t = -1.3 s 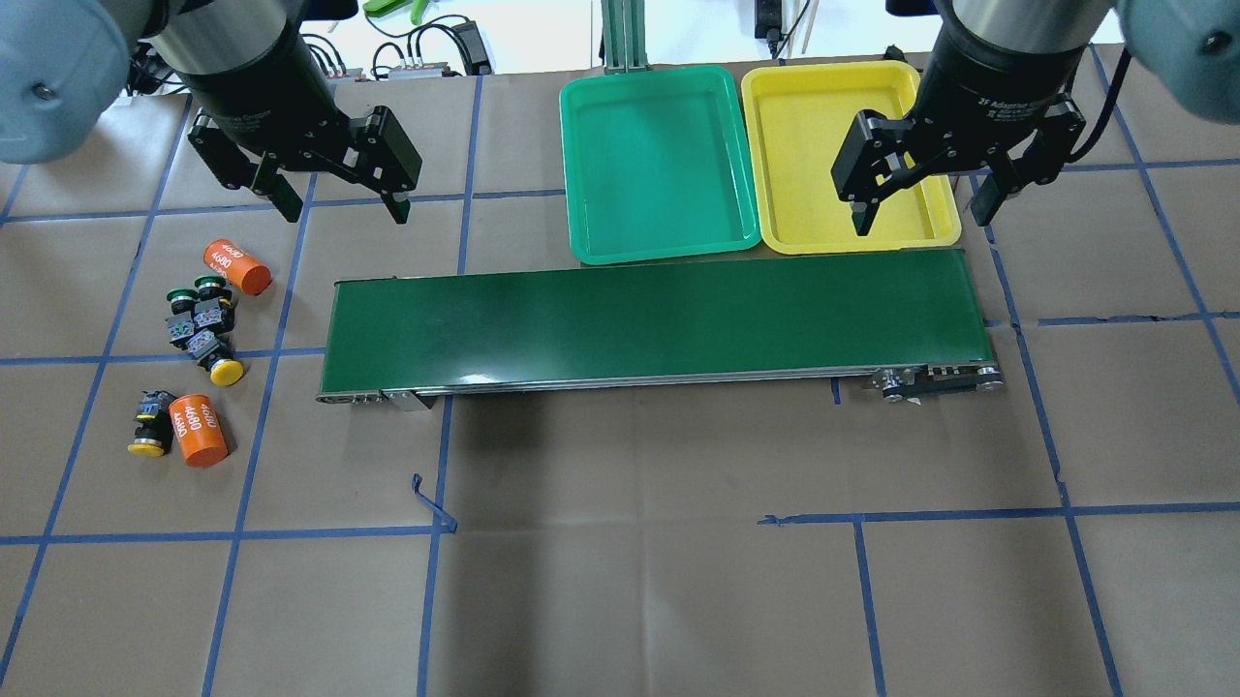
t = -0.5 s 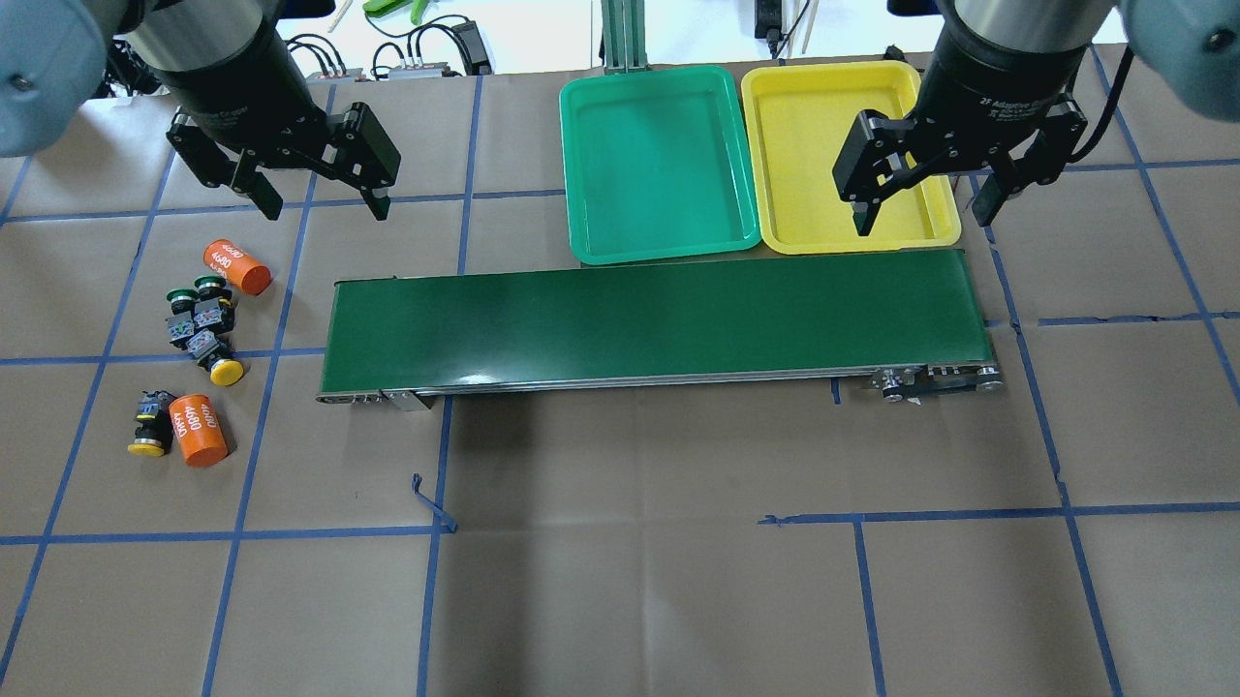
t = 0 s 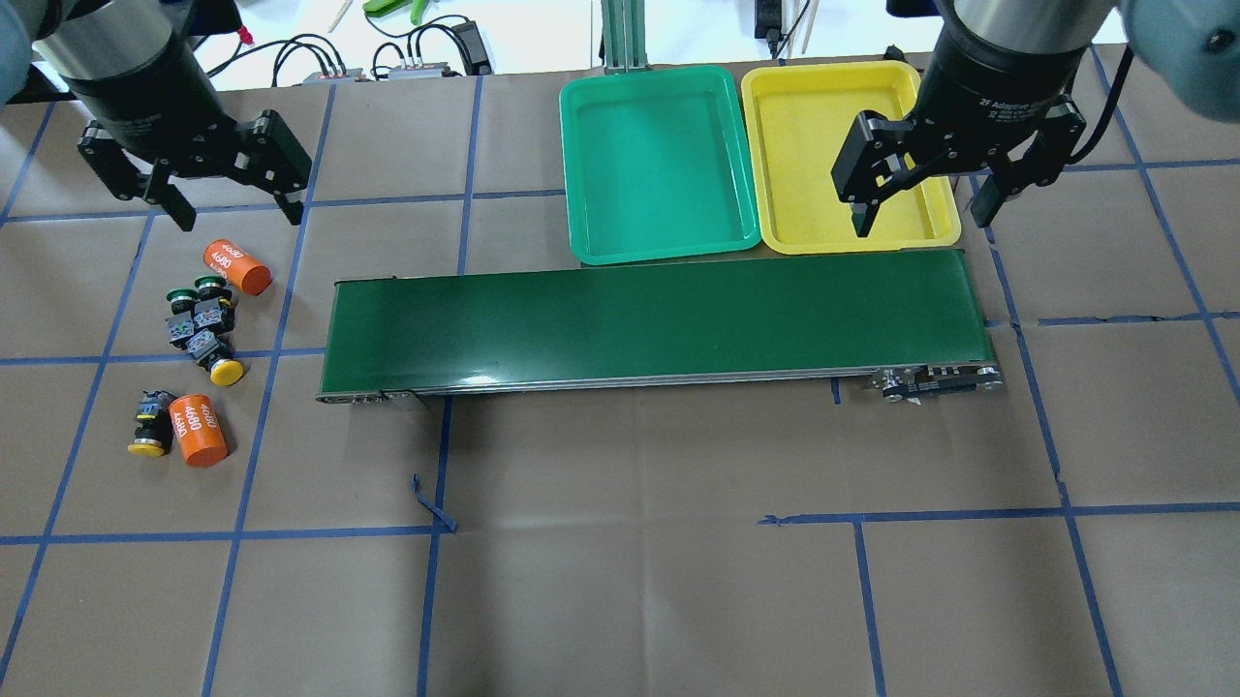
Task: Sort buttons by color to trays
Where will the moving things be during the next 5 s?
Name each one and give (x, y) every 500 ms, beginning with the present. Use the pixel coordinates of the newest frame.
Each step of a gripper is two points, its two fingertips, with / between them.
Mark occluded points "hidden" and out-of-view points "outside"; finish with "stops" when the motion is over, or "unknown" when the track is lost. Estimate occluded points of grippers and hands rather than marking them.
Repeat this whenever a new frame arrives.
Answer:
orange cylinder: (198, 430) (198, 430) (198, 430) (198, 430) (198, 430) (198, 430) (194, 403) (248, 328) (336, 317) (388, 312) (423, 315)
robot's left gripper: (197, 223)/(295, 217) (88, 294)/(180, 279) (93, 356)/(173, 339) (141, 405)/(213, 390) (167, 429)/(233, 413) (184, 432)/(228, 421) (183, 402)/(221, 395) (242, 318)/(279, 323) (349, 298)/(372, 321) (412, 297)/(415, 329) (437, 303)/(434, 336)
robot's right gripper: (862, 227)/(971, 220) (860, 227)/(968, 219) (860, 233)/(963, 212) (873, 250)/(953, 200) (902, 272)/(931, 194) (905, 256)/(908, 173) (892, 277)/(892, 197) (862, 300)/(850, 221) (831, 314)/(811, 237) (825, 321)/(801, 245) (824, 325)/(803, 248)

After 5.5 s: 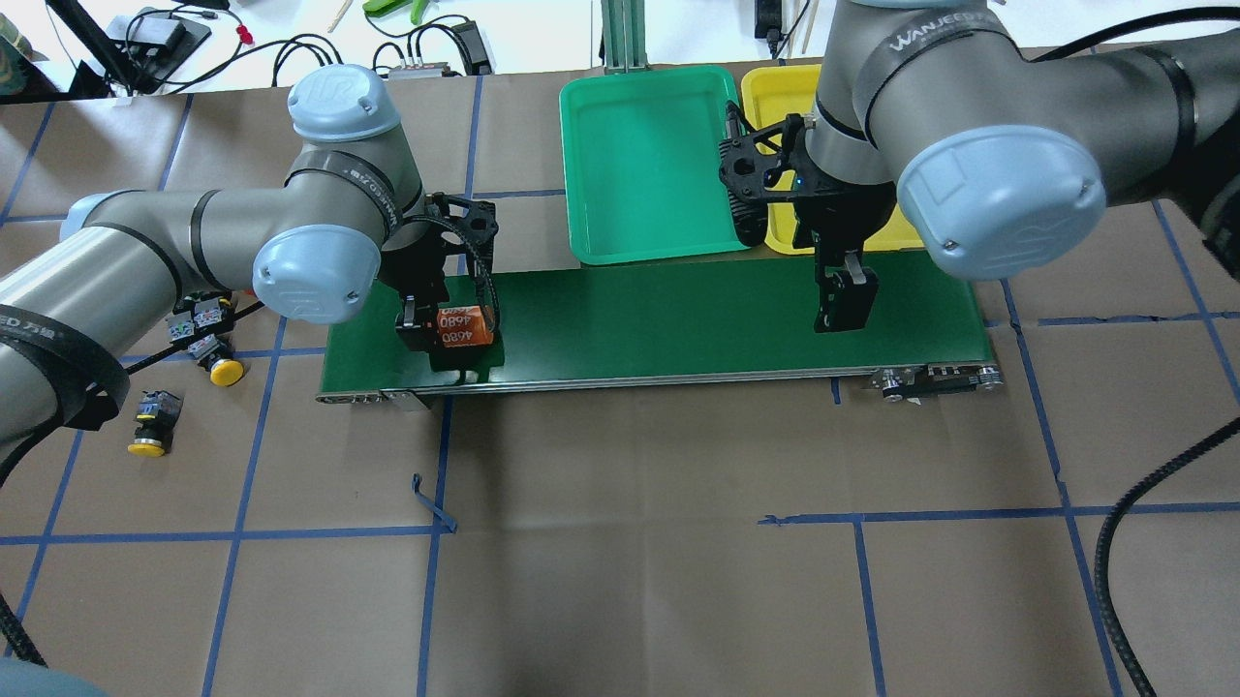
orange cylinder: (457, 327) (503, 326) (550, 325) (596, 323) (639, 321) (682, 319) (725, 317) (765, 314) (805, 312) (837, 312) (889, 310)
yellow push button: (153, 422) (153, 422) (153, 422) (153, 422) (153, 422) (153, 422) (150, 418) (156, 377) (220, 326) (316, 309) (400, 320)
robot's left gripper: (428, 287)/(423, 347) (322, 265)/(328, 327) (182, 286)/(206, 338) (123, 340)/(170, 365) (98, 387)/(158, 395) (118, 417)/(175, 420) (143, 423)/(164, 424) (140, 379)/(160, 384) (218, 320)/(230, 335) (346, 303)/(351, 323) (408, 316)/(407, 338)
robot's right gripper: (822, 325)/(804, 248) (822, 325)/(804, 249) (805, 325)/(788, 249) (758, 314)/(746, 237) stops

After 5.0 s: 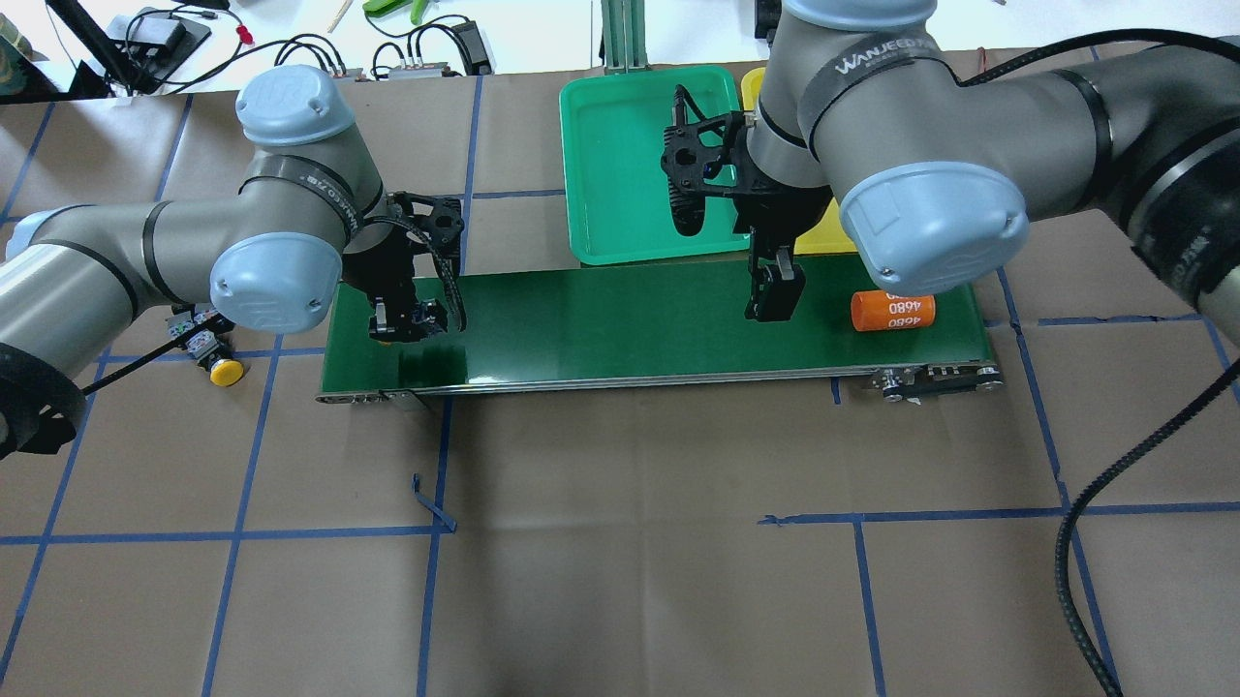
orange cylinder: (893, 310) (935, 306) (968, 304) (1027, 320) (1068, 331) hidden hidden hidden hidden hidden hidden
yellow push button: (407, 321) (440, 325) (474, 323) (512, 321) (553, 319) (599, 316) (642, 314) (683, 310) (725, 296) (772, 253) (818, 209)
yellow push button: (215, 358) (215, 358) (215, 358) (215, 358) (215, 358) (215, 358) (212, 351) (208, 339) (225, 330) (296, 328) (368, 325)
robot's left gripper: (410, 315)/(409, 337) (421, 304)/(420, 333) (330, 259)/(338, 321) (239, 280)/(233, 341) (231, 298)/(196, 354) (236, 315)/(192, 366) (227, 339)/(199, 374) (211, 337)/(194, 362) (204, 318)/(196, 345) (294, 302)/(291, 329) (377, 313)/(376, 339)
robot's right gripper: (754, 311)/(743, 233) (754, 311)/(743, 233) (754, 311)/(743, 233) (762, 312)/(751, 234) (738, 311)/(732, 234) (664, 319)/(661, 247) (653, 330)/(652, 263) (699, 345)/(695, 280) (741, 337)/(740, 291) (784, 300)/(782, 276) (852, 222)/(847, 198)

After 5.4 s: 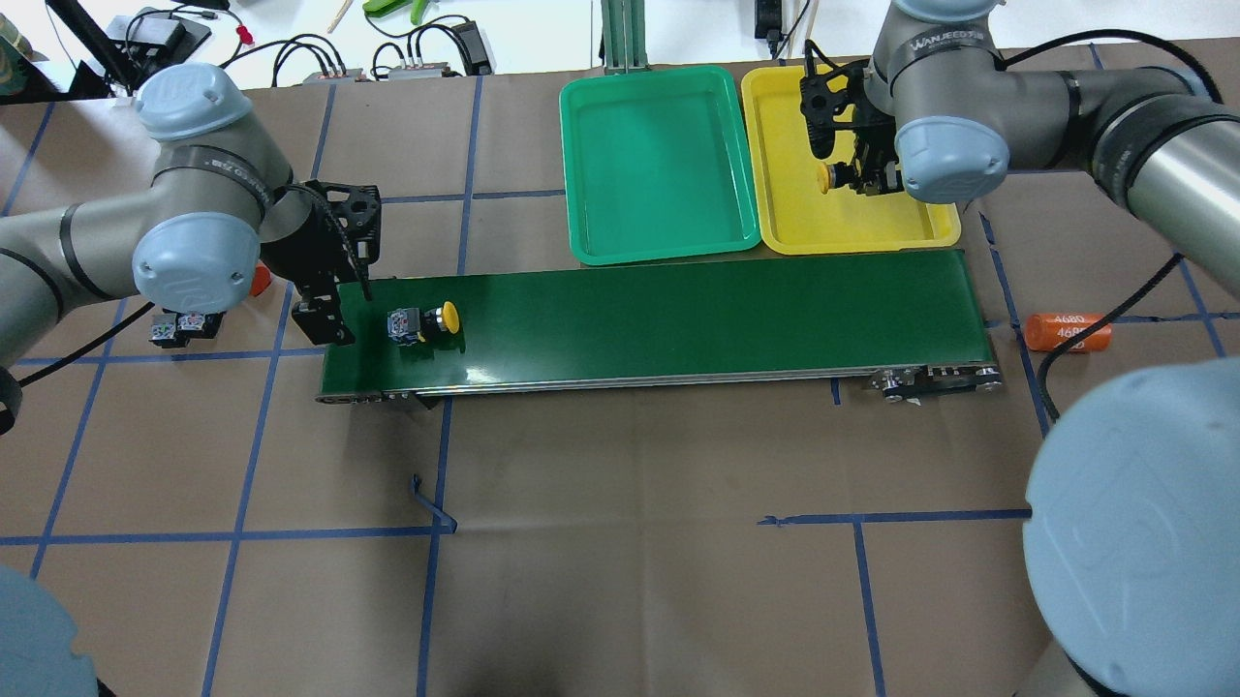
orange cylinder: (236, 267) (236, 267) (236, 267) (236, 267) (240, 267) (240, 262) (259, 260) (323, 301) (371, 322) (411, 329) (441, 330)
yellow push button: (422, 323) (462, 322) (501, 320) (530, 318) (573, 316) (618, 314) (661, 316) (698, 313) (741, 300) (798, 261) (839, 211)
robot's left gripper: (350, 285)/(347, 337) (267, 242)/(246, 299) (249, 235)/(213, 284) (253, 242)/(218, 288) (258, 247)/(225, 289) (252, 255)/(232, 281) (265, 251)/(250, 280) (326, 286)/(321, 317) (390, 310)/(387, 342) (390, 301)/(386, 345) (272, 267)/(283, 326)
robot's right gripper: (865, 185)/(861, 162) (862, 196)/(856, 156) (872, 196)/(865, 133) (805, 236)/(801, 164) (719, 275)/(722, 203) (629, 317)/(626, 248) (642, 343)/(629, 278) (704, 339)/(695, 276) (737, 313)/(731, 283) (788, 286)/(782, 258) (848, 200)/(842, 171)

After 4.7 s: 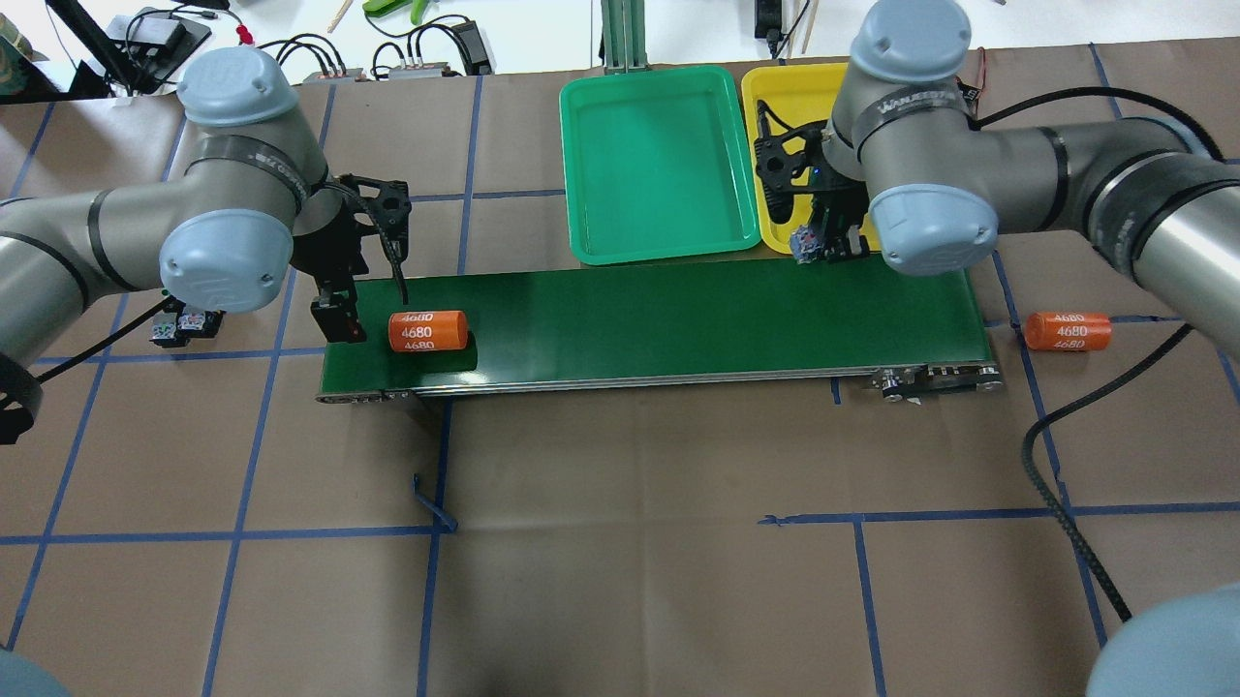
orange cylinder: (428, 331) (449, 329) (505, 327) (547, 325) (586, 323) (624, 321) (663, 320) (714, 316) (753, 314) (795, 312) (823, 310)
yellow push button: (825, 240) (848, 190) (852, 138) (834, 156) hidden hidden hidden hidden hidden hidden hidden
green push button: (203, 308) (203, 308) (203, 308) (203, 308) (206, 308) (209, 309) (211, 310) (227, 295) (249, 267) (323, 264) (365, 301)
robot's left gripper: (357, 278)/(355, 337) (218, 271)/(243, 324) (159, 292)/(213, 321) (161, 299)/(220, 313) (177, 302)/(234, 315) (185, 309)/(241, 321) (203, 318)/(235, 325) (198, 304)/(223, 311) (223, 271)/(244, 287) (318, 262)/(324, 288) (391, 307)/(387, 335)
robot's right gripper: (822, 253)/(815, 224) (852, 174)/(847, 147) (850, 148)/(846, 122) (847, 139)/(842, 87) (850, 190)/(842, 132) (802, 269)/(796, 204) (728, 313)/(731, 242) (716, 319)/(720, 247) stops

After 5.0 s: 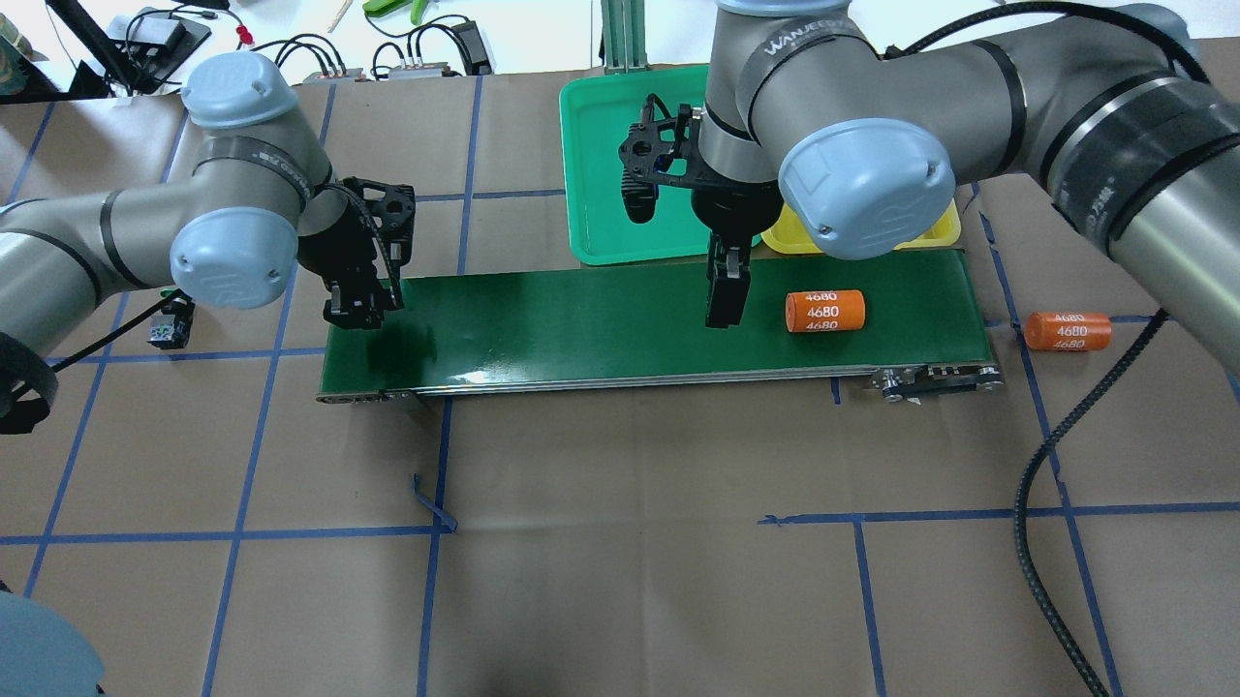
orange cylinder: (825, 310) (879, 308) (910, 306) (967, 304) hidden hidden (1012, 248) stops
green push button: (368, 304) (433, 325) (461, 323) (516, 320) (551, 317) (596, 316) (635, 313) (670, 306) (711, 286) (749, 249) (767, 186)
green push button: (170, 319) (170, 319) (170, 319) (170, 319) (170, 319) (170, 319) (176, 316) (203, 303) (304, 291) (390, 292) (418, 319)
robot's left gripper: (394, 308)/(389, 336) (391, 294)/(383, 347) (269, 269)/(280, 328) (146, 284)/(193, 321) (136, 311)/(192, 327) (152, 321)/(200, 333) (162, 316)/(189, 324) (185, 290)/(207, 305) (314, 257)/(323, 284) (403, 295)/(402, 324) (422, 291)/(418, 336)
robot's right gripper: (715, 321)/(718, 250) (714, 322)/(714, 250) (707, 318)/(707, 247) (687, 307)/(687, 237) (647, 309)/(648, 240) (613, 322)/(615, 255) (626, 329)/(628, 264) (691, 323)/(691, 283) (730, 299)/(728, 276) (791, 259)/(789, 235) (776, 184)/(775, 160)

